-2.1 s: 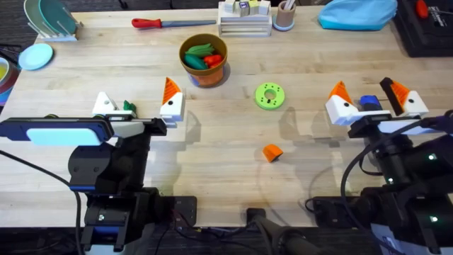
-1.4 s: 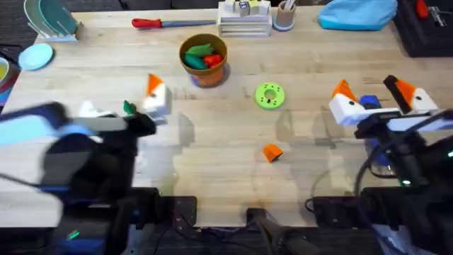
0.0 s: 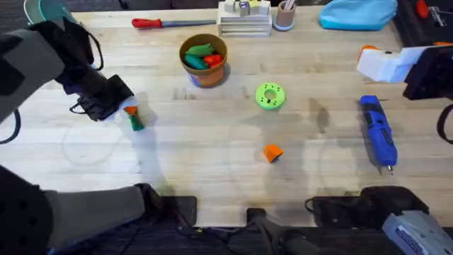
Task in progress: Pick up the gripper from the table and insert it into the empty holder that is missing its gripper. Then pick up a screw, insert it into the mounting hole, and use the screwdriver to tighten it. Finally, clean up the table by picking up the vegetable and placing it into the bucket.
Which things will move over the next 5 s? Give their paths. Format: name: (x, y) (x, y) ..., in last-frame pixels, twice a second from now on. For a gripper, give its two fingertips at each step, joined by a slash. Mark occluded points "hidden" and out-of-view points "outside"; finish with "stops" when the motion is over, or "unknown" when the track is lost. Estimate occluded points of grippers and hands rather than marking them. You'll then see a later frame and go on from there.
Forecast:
left gripper: (96, 113)/(132, 115) (131, 81)/(170, 79) (185, 55)/(234, 51) (191, 45)/(255, 41) (193, 48)/(266, 51) (190, 67)/(257, 81) (187, 85)/(248, 112) (185, 93)/(244, 124) stops
right gripper: (365, 48)/(432, 45) (365, 48)/(432, 45) (365, 48)/(432, 45) (365, 48)/(432, 45) (365, 48)/(432, 45) (365, 48)/(432, 45) (365, 48)/(432, 45) (365, 48)/(432, 45) (365, 48)/(432, 45) (334, 81)/(391, 74) (304, 114)/(349, 103)

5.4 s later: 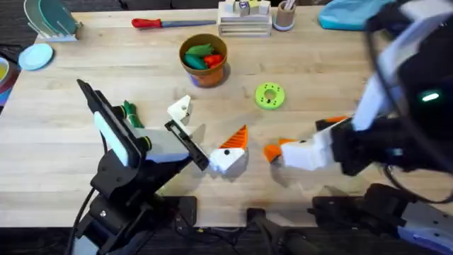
orange gripper finger: (273, 153) hidden hidden hidden hidden (233, 87) (211, 100) (210, 102) (206, 106) (204, 110) (201, 110)
right gripper: (280, 141)/(316, 125) (270, 153)/(293, 134) (271, 156)/(281, 142) (266, 135)/(273, 131) (255, 103)/(261, 106) (239, 81)/(245, 91) (219, 92)/(226, 103) (218, 95)/(224, 106) (214, 98)/(220, 109) (211, 102)/(217, 113) (207, 101)/(213, 112)

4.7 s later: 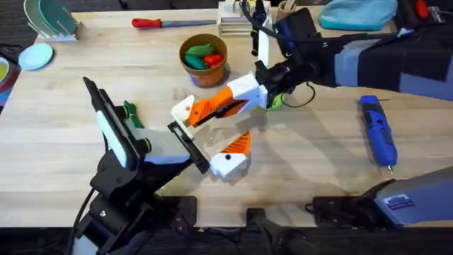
orange gripper finger: (203, 111) (199, 108) (195, 106) (194, 106) (194, 106) (192, 105) (188, 104) (188, 104) (192, 106) (196, 108) (198, 108)
left gripper: (193, 96)/(249, 130) (191, 96)/(248, 128) (186, 96)/(243, 121) (186, 96)/(243, 121) (186, 96)/(243, 121) (183, 96)/(241, 118) (179, 95)/(238, 114) (179, 95)/(238, 115) (196, 96)/(241, 119) (213, 98)/(245, 124) (215, 99)/(246, 125)
right gripper: (210, 104)/(216, 115) (204, 100)/(211, 110) (197, 96)/(202, 107) (195, 96)/(201, 106) (195, 95)/(201, 105) (192, 94)/(198, 104) (185, 96)/(192, 106) (184, 95)/(194, 106) (187, 93)/(200, 106) (197, 79)/(210, 96) (222, 62)/(239, 76)

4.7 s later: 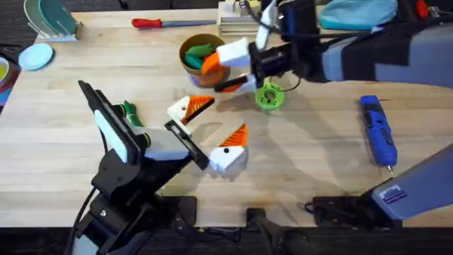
orange gripper finger: (197, 108) (199, 108) (208, 115) (214, 118) stops
left gripper: (214, 98)/(246, 124) (216, 100)/(247, 126) (227, 109)/(254, 141) (234, 114)/(258, 149) stops
right gripper: (202, 71)/(215, 89) (236, 57)/(256, 67) (252, 89)/(267, 83) (263, 107)/(274, 93) (266, 104)/(272, 97) (267, 102)/(272, 97) (267, 100)/(272, 95) (265, 87)/(270, 83) (236, 79)/(241, 75) (204, 115)/(209, 111) (202, 115)/(207, 111)

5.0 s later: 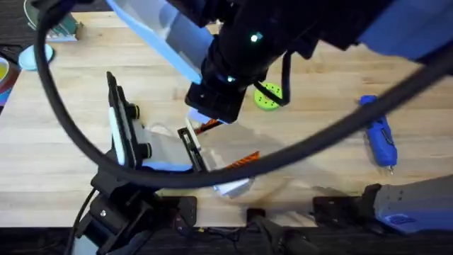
orange gripper finger: (214, 118) (214, 118) (214, 118) (214, 118) (214, 118) (214, 119) (214, 119) (214, 119) (218, 125) (222, 129) (223, 131)
small black screw: hidden hidden hidden hidden hidden hidden (202, 117) (202, 117) (205, 123) (208, 130) (208, 132)
left gripper: (235, 115)/(259, 151) (235, 115)/(259, 151) (235, 115)/(259, 151) (235, 115)/(259, 150) (235, 115)/(258, 150) (236, 116)/(259, 151) (236, 116)/(259, 151) (236, 116)/(259, 151) (239, 122)/(254, 144) (242, 126)/(247, 134) (243, 126)/(244, 128)
right gripper: (202, 115)/(207, 111) (201, 118)/(206, 113) (200, 119)/(205, 115) (199, 119)/(205, 114) (197, 121)/(208, 112) (192, 123)/(212, 100) (221, 95)/(243, 69) (275, 100)/(295, 73) (309, 133)/(318, 102) (311, 112)/(330, 90) (346, 93)/(386, 80)

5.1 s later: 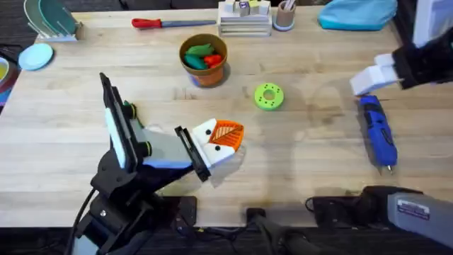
blue electric screwdriver: (379, 132) (379, 132) (379, 132) (379, 132) (379, 132) (379, 131) (378, 129) (392, 105) (385, 63) (292, 43) (246, 51)
right gripper: (358, 92)/(403, 79) (384, 94)/(432, 91) (357, 125)/(393, 123) (353, 127)/(391, 121) (358, 123)/(388, 118) (360, 119)/(387, 116) (361, 115)/(387, 115) (381, 90)/(406, 92) (390, 30)/(411, 43) (294, 4)/(313, 17) (239, 10)/(260, 21)

